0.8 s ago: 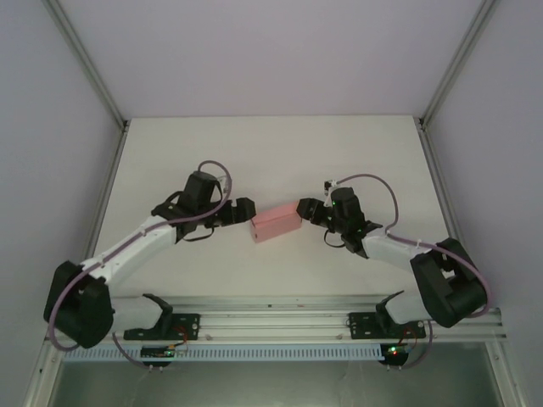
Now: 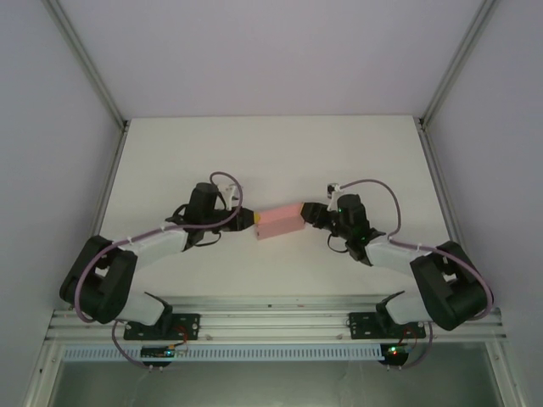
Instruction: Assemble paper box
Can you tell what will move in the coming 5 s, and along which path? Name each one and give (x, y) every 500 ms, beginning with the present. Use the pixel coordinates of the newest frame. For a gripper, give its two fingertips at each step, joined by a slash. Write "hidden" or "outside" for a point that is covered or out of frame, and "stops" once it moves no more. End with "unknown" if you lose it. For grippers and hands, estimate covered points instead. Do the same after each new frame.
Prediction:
pink paper box: (280, 220) (282, 220) (280, 220) (280, 220) (280, 218) (279, 201) (283, 176) (284, 186) stops
robot's left gripper: (256, 217)/(258, 217) (256, 212)/(262, 212) (234, 194)/(258, 193) (196, 195)/(222, 189) (191, 201)/(218, 194) (189, 200)/(216, 194) (188, 200)/(215, 194) (188, 200)/(215, 194) (178, 189)/(206, 185) (146, 201)/(176, 195) (149, 193)/(178, 188)
robot's right gripper: (301, 207)/(308, 208) (302, 205)/(310, 205) (293, 192)/(316, 191) (277, 217)/(277, 186) (280, 228)/(271, 203) (277, 204)/(274, 193) (279, 175)/(280, 165) (284, 206)/(283, 178) (292, 188)/(307, 159) (357, 201)/(387, 198) (357, 190)/(385, 190)

